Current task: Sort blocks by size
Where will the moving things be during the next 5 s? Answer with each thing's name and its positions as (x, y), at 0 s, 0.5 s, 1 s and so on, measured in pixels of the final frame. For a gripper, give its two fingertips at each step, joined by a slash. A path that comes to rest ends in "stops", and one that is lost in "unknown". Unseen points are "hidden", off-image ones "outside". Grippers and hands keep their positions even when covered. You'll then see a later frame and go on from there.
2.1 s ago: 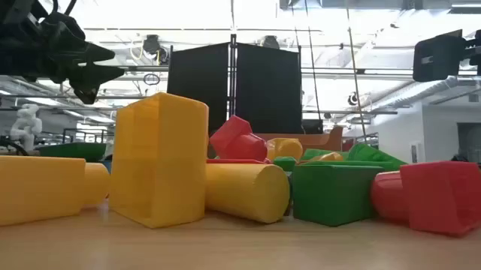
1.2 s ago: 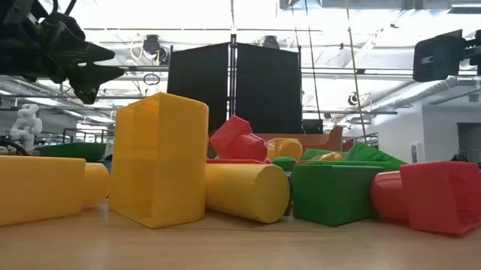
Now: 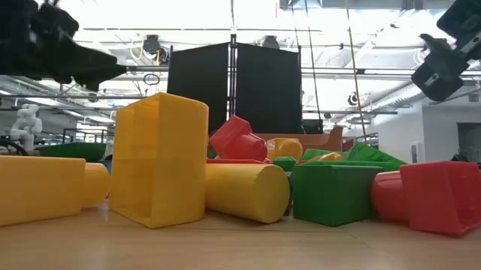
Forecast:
robot's left gripper: (129, 65)/(120, 57) (132, 41)/(126, 33) outside outside outside (114, 49)/(92, 25) (118, 100)/(97, 88) (138, 107)/(128, 97) (116, 111)/(97, 94) (104, 117)/(62, 103) (108, 125)/(62, 116)
robot's right gripper: outside/(422, 36) (400, 4)/(383, 39) (396, 5)/(382, 38) (397, 4)/(382, 37) (397, 4)/(382, 37) (394, 15)/(381, 47) (392, 25)/(380, 56) (392, 28)/(380, 58) (391, 33)/(380, 63) stops

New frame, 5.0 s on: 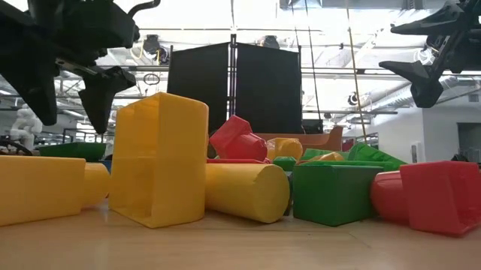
dark green block: (71, 153) (72, 153) (78, 154) (87, 157) (88, 157) (112, 130) (171, 77) (175, 92) hidden hidden hidden
robot's left gripper: (108, 125)/(62, 116) (104, 139)/(57, 133) (99, 144)/(67, 142) (82, 147)/(80, 147) (96, 138)/(93, 138) (102, 134)/(102, 134) (181, 69)/(181, 69) (175, 99)/(176, 99) (163, 98)/(165, 97) (111, 102)/(108, 99) (100, 127)/(109, 125)
robot's right gripper: (391, 33)/(380, 64) (391, 34)/(380, 64) (390, 35)/(380, 65) (390, 35)/(380, 65) (390, 35)/(380, 65) (390, 35)/(380, 65) (390, 37)/(380, 67) (390, 38)/(380, 68) (390, 38)/(380, 68) (390, 43)/(380, 72) (390, 43)/(380, 72)

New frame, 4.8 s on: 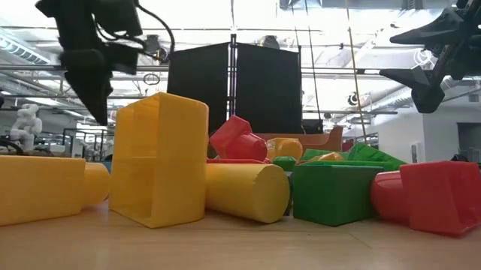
robot's left gripper: (106, 119)/(105, 116) (96, 136)/(109, 141) (91, 152)/(112, 161) (88, 165)/(113, 172) (89, 168)/(107, 173) (119, 154)/(135, 155) (132, 144)/(126, 147) (128, 147)/(116, 149) (124, 156)/(110, 159) (130, 148)/(115, 152) (128, 150)/(113, 152)

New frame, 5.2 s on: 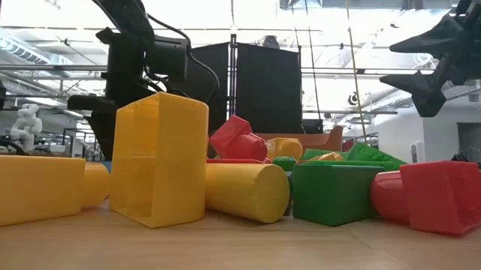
robot's left gripper: (127, 150)/(111, 152) (163, 142)/(153, 151) (173, 139)/(168, 148) (137, 132)/(125, 133) (133, 144)/(112, 147) (132, 156)/(110, 161) (135, 156)/(117, 161) (125, 172)/(105, 174) (116, 172)/(108, 172) (138, 135)/(133, 134) (176, 97)/(178, 100)

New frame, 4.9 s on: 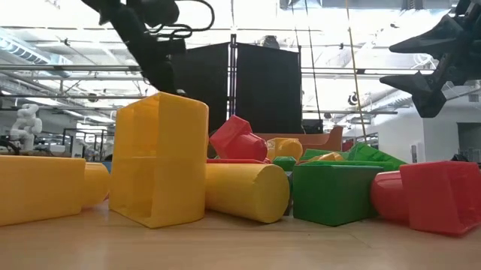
robot's left gripper: (177, 94)/(178, 96) (173, 108)/(177, 113) (183, 98)/(187, 102) (185, 105)/(173, 109) (178, 146)/(158, 155) (182, 147)/(161, 157) (181, 149)/(160, 158) (180, 161)/(158, 169) (179, 160)/(158, 168) (174, 163)/(168, 166) (173, 157)/(170, 158)

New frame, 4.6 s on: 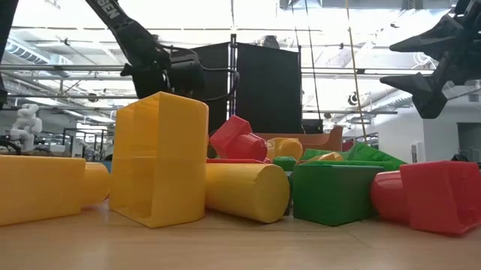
robot's left gripper: (173, 164)/(167, 166) (171, 154)/(169, 154) (188, 121)/(186, 121) (184, 135)/(176, 133) (181, 152)/(170, 153) (176, 165)/(167, 168) (170, 168)/(167, 169) (170, 142)/(168, 142) (182, 92)/(186, 93) (170, 122)/(176, 125) (156, 106)/(164, 106)

